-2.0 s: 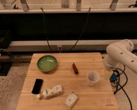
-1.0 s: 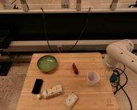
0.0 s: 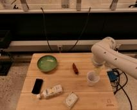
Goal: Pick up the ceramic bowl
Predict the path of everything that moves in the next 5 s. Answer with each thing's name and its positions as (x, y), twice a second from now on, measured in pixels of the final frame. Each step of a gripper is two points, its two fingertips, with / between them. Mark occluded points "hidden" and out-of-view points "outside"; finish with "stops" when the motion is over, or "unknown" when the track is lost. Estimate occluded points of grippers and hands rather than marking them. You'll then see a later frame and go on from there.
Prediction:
robot's right gripper: (96, 76)/(91, 61) (89, 74)/(83, 60) (82, 72)/(76, 59) (77, 71)/(69, 58) (74, 70)/(65, 58) (72, 70)/(63, 59) (70, 70)/(61, 59) (69, 70)/(59, 60) (67, 70)/(57, 61) (66, 70)/(56, 62) (65, 71)/(55, 64)

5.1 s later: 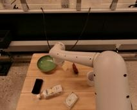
green ceramic bowl: (47, 64) (47, 64) (47, 64) (47, 64) (47, 64) (47, 64) (51, 64) stops
robot's right gripper: (65, 71)/(55, 64) (64, 72)/(54, 65) (64, 72)/(54, 66) (64, 73)/(54, 67) (64, 73)/(54, 67) (62, 72)/(56, 69) (59, 71)/(58, 70) (59, 71)/(58, 70) (60, 70)/(58, 70) (59, 70)/(58, 69) (59, 69)/(58, 68)

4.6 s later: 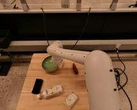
green ceramic bowl: (51, 64) (50, 64) (50, 64) (49, 65) (48, 65) (48, 65) (47, 65) (47, 66) (46, 66) (47, 66) (48, 66)
robot's right gripper: (59, 69)/(58, 69) (59, 69)/(58, 68) (59, 70)/(57, 69) (58, 70)/(56, 69) (57, 69)/(56, 69) (57, 70)/(56, 69) (56, 69)/(56, 69) (56, 69)/(56, 69) (56, 69)/(55, 69) (56, 68)/(55, 68) (57, 67)/(56, 67)

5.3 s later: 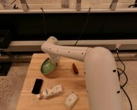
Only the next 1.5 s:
green ceramic bowl: (49, 66) (50, 65) (50, 65) (51, 64)
robot's right gripper: (58, 66)/(57, 66) (59, 65)/(58, 65) (59, 64)/(58, 64) (60, 63)/(59, 63)

